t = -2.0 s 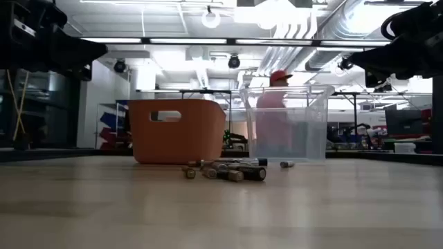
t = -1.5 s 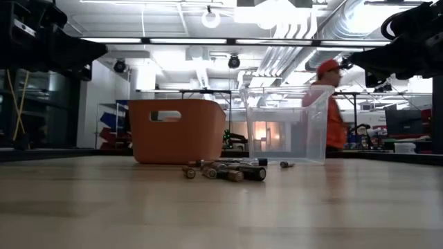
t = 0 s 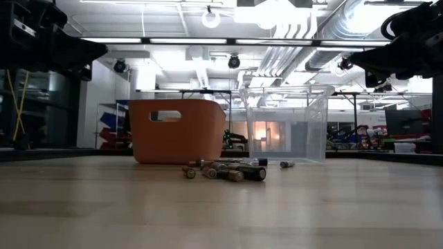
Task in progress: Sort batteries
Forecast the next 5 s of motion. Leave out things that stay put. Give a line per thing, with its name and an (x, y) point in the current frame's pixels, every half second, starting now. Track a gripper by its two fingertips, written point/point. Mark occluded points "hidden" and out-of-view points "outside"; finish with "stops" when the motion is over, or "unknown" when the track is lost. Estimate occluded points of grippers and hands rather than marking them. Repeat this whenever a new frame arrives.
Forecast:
robot's left gripper: (106, 49)/(106, 49) (106, 49)/(106, 49) (106, 49)/(106, 49) (106, 49)/(106, 49) (106, 48)/(106, 48) outside outside outside outside (121, 73)/(121, 73) (126, 82)/(126, 82)
robot's right gripper: (351, 59)/(351, 59) (351, 59)/(351, 59) (351, 58)/(351, 58) outside outside outside (292, 59)/(292, 59) (270, 52)/(270, 53) (281, 59)/(269, 67) (282, 152)/(270, 145) (288, 169)/(275, 163)

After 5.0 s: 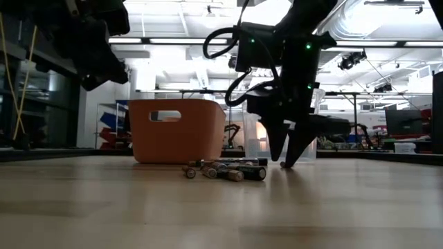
small dark battery: (287, 165) (272, 120) (258, 75) (252, 50) (276, 104) (300, 158) (307, 158) stops
slim black battery: (227, 161) (227, 161) (227, 161) (227, 161) (227, 161) (227, 161) (227, 161) (227, 161) (215, 140) (200, 113) (186, 86)
robot's left gripper: (126, 82)/(126, 82) (130, 83)/(130, 83) (150, 50)/(150, 50) (165, 23)/(165, 23) outside (206, 29)/(204, 19) (208, 108)/(191, 109) (221, 147)/(222, 148) (217, 164)/(217, 166) (220, 142)/(221, 141) (192, 70)/(193, 70)
robot's right gripper: (288, 169)/(275, 163) (289, 176)/(287, 175) (239, 119)/(239, 119) (252, 41)/(252, 41) (267, 74)/(269, 76) (262, 69)/(270, 76) (274, 31)/(278, 41) (279, 21)/(283, 33) stops

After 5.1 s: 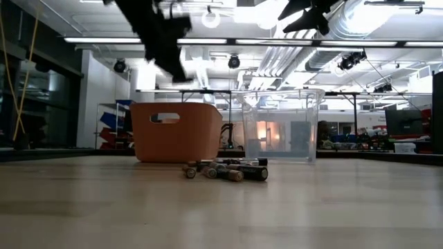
silver and black battery: (246, 163) (246, 163) (246, 163) (246, 163) (246, 163) (260, 110) (274, 68) (281, 85) (283, 83) (284, 77) (283, 103)
slim black battery: (220, 163) (220, 163) (220, 163) (220, 163) (220, 163) (220, 163) (220, 163) (220, 163) (223, 151) (230, 121) hidden
robot's left gripper: (183, 85)/(185, 85) (185, 87)/(189, 85) (178, 43)/(181, 33) (178, 38)/(182, 27) (183, 25)/(186, 11) outside (192, 21)/(194, 10) (207, 88)/(211, 79) (213, 165)/(216, 169) (224, 146)/(225, 146) (252, 58)/(254, 57)
robot's right gripper: (276, 20)/(282, 31) outside/(259, 11) (254, 105)/(249, 110) (247, 164)/(242, 155) (250, 183)/(247, 178) (239, 68)/(239, 69) (276, 77)/(280, 77) (281, 85)/(288, 85) (281, 86)/(289, 85) (280, 82)/(288, 83) (275, 33)/(284, 39)

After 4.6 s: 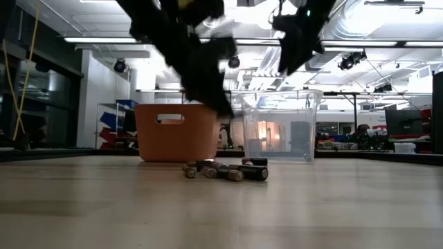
silver and black battery: (284, 75) (283, 110) (283, 144) (284, 158) (287, 158) (288, 158) (285, 158) stops
black and copper battery: (247, 166) (247, 166) (247, 166) (247, 166) (247, 166) (248, 166) (253, 166) (248, 136) (211, 74) hidden hidden
robot's left gripper: (234, 117)/(235, 117) (255, 67)/(258, 65) (251, 43)/(256, 34) (191, 34)/(192, 20) (170, 46)/(170, 30) (159, 31)/(155, 12) (166, 35)/(166, 18) (176, 6)/outside outside outside outside
robot's right gripper: (278, 72)/(286, 75) (275, 31)/(284, 37) (272, 28)/(280, 36) (280, 28)/(274, 49) (253, 136)/(237, 133) (262, 166)/(242, 158) (268, 180)/(246, 172) (263, 142)/(260, 141) (201, 57)/(202, 58) (188, 73)/(192, 76) (197, 51)/(202, 60)

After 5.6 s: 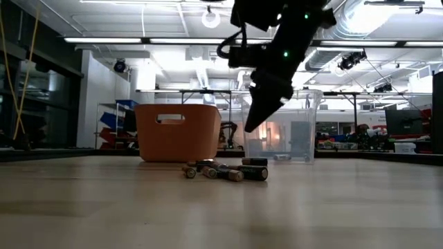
clear plastic bin: (279, 126) (286, 127) (292, 127) stops
small dark battery: (306, 158) (311, 158) (315, 158) stops
silver and black battery: (282, 158) (288, 157) (293, 157) stops
black and copper battery: (255, 162) (255, 162) (254, 162) (233, 131) (184, 60) hidden hidden hidden hidden hidden hidden
slim copper-tipped battery: (199, 164) (199, 164) (199, 164) (199, 164) (199, 164) (199, 164) (199, 164) (199, 164) (196, 161) (192, 120) hidden
robot's left gripper: outside outside outside outside outside outside (181, 29)/(186, 20) (199, 135)/(207, 133) (194, 172)/(200, 172) (198, 86)/(198, 86) (185, 89)/(190, 87)
robot's right gripper: (246, 132)/(247, 127) (244, 138)/(247, 135) (249, 168)/(252, 162) (255, 170)/(255, 170) (173, 47)/(174, 48) (182, 62)/(192, 68) (216, 23)/(223, 28) outside outside stops

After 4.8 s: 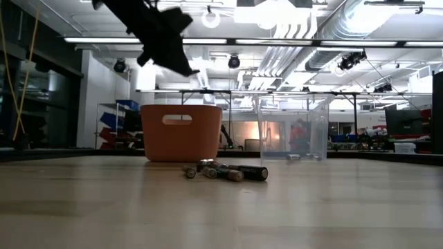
black Duracell battery: (248, 173) (248, 173) (248, 173) (250, 173) (264, 111) (280, 56) (285, 57) (288, 74) (290, 92) (297, 144) (299, 156)
black and copper battery: (229, 175) (229, 175) (229, 175) (229, 175) (206, 177) (171, 180) (155, 181) (151, 181) stops
small copper-tipped battery: (189, 172) (189, 172) (189, 172) (189, 172) (182, 172) (169, 173) (165, 173) (169, 173) (172, 172) stops
small metallic battery: (209, 172) (209, 172) (209, 172) (209, 172) (199, 172) (193, 172) stops
robot's left gripper: (189, 75)/(191, 74) (188, 78)/(194, 67) outside outside outside outside outside outside (173, 4)/outside (231, 31)/(238, 21) (268, 74)/(275, 76)
robot's right gripper: outside outside (250, 65)/(247, 71) (250, 178)/(251, 166) (263, 148)/(262, 146) (275, 41)/(276, 41) (284, 57)/(288, 56) (298, 73)/(302, 72) (286, 90)/(291, 91) (288, 85)/(292, 87) (305, 33)/(310, 38)

